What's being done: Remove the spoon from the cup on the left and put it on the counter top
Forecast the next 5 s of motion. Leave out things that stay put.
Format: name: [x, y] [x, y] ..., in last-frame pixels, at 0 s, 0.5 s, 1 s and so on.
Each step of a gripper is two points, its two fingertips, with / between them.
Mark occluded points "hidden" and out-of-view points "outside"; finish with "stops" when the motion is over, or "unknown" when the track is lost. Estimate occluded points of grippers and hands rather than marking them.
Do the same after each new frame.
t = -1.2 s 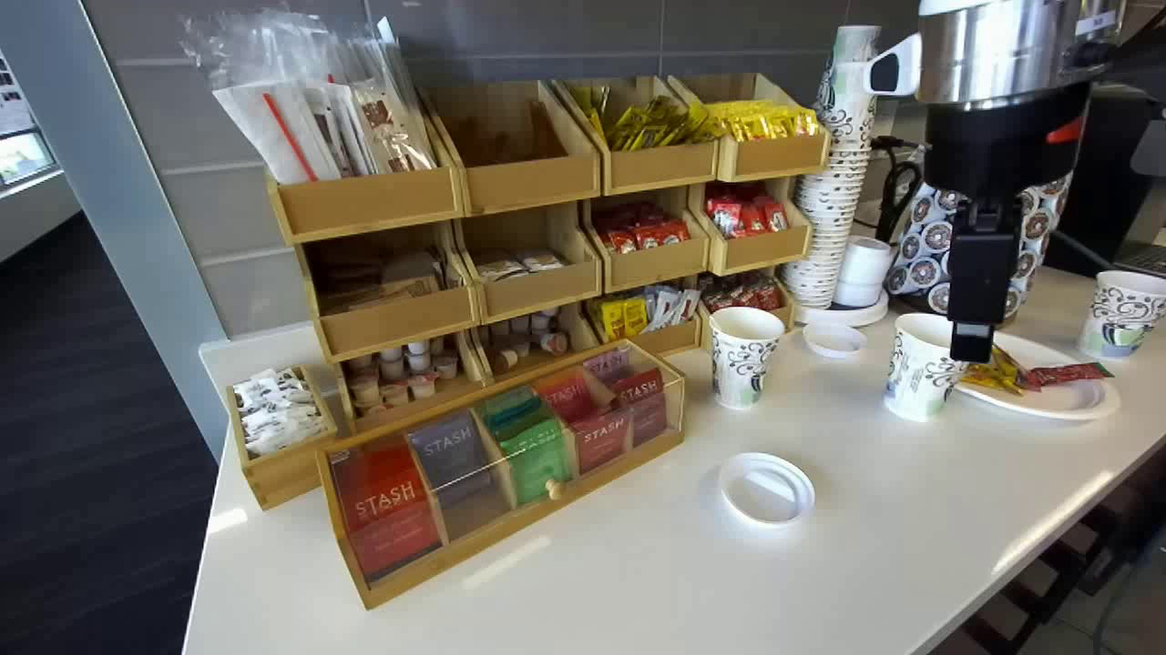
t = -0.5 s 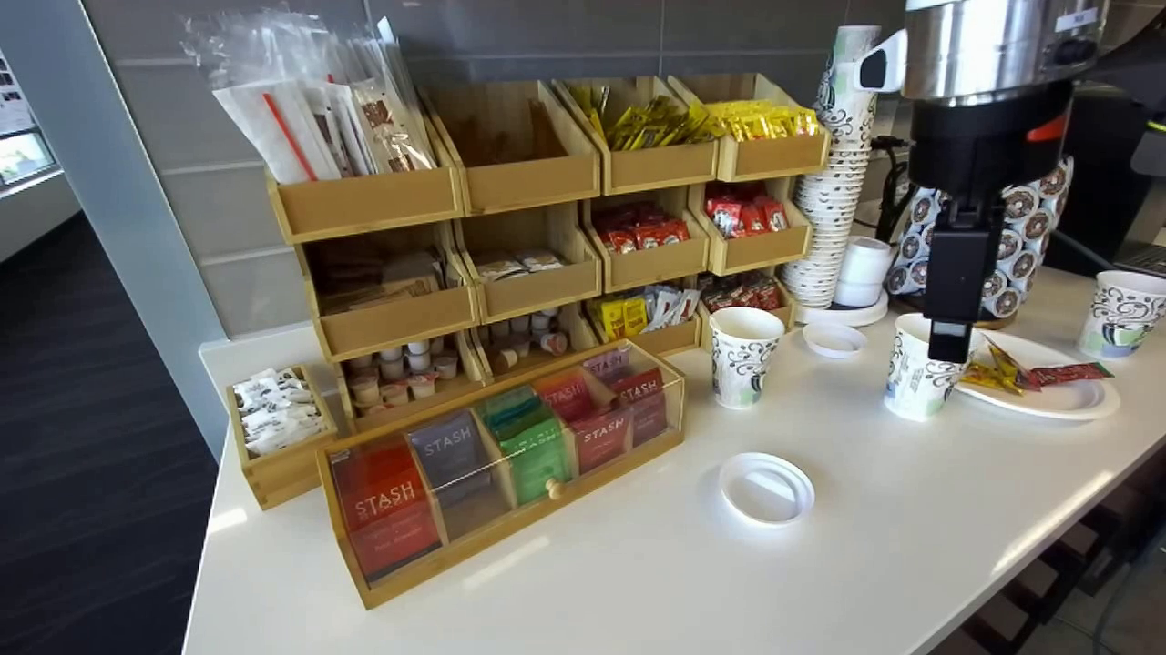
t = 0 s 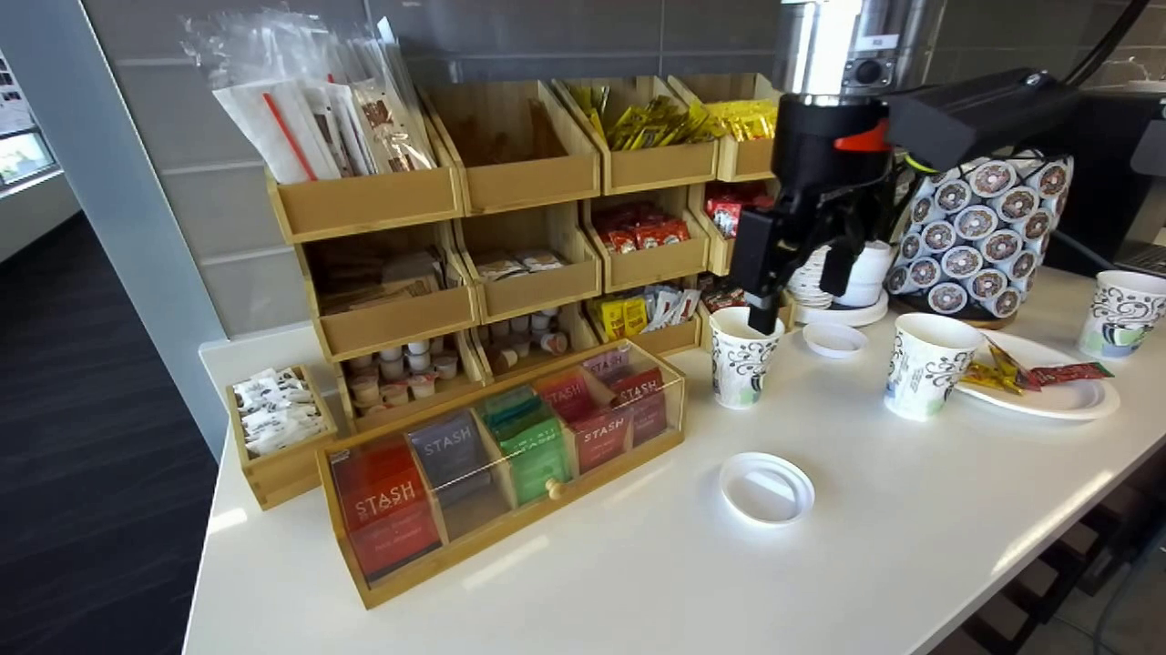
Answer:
white plastic spoon: [745, 351] [745, 351] [745, 351] [745, 351] [745, 351] [746, 350] [747, 348] [753, 316] [764, 290] [785, 275] [844, 273]
gripper: [828, 291]/[763, 327] [780, 284]/[706, 313] [759, 275]/[690, 304] [749, 293]/[695, 318] [740, 303]/[701, 322] [727, 307]/[719, 312] [738, 299]/[735, 300] [750, 265]/[747, 267] [751, 236]/[747, 237] [762, 216]/[758, 217] [836, 215]/[832, 217]

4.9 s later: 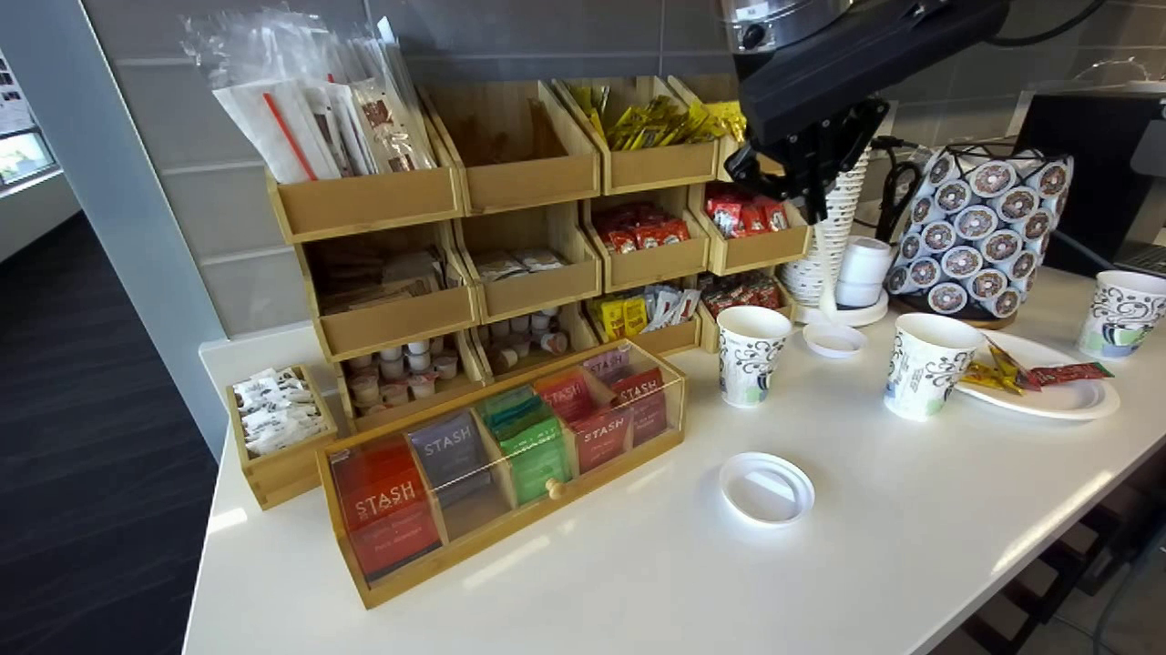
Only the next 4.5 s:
white plastic spoon: [822, 267] [876, 310] [890, 363] [895, 390] [876, 396] [864, 414] [859, 435] stops
gripper: [816, 212]/[812, 214] [859, 256]/[856, 258] [863, 329]/[860, 331] [860, 353]/[857, 355] [844, 360]/[838, 366] [843, 362]/[822, 383] [854, 352]/[802, 402] [824, 309]/[763, 355] [826, 248]/[772, 279] [832, 240]/[794, 259]

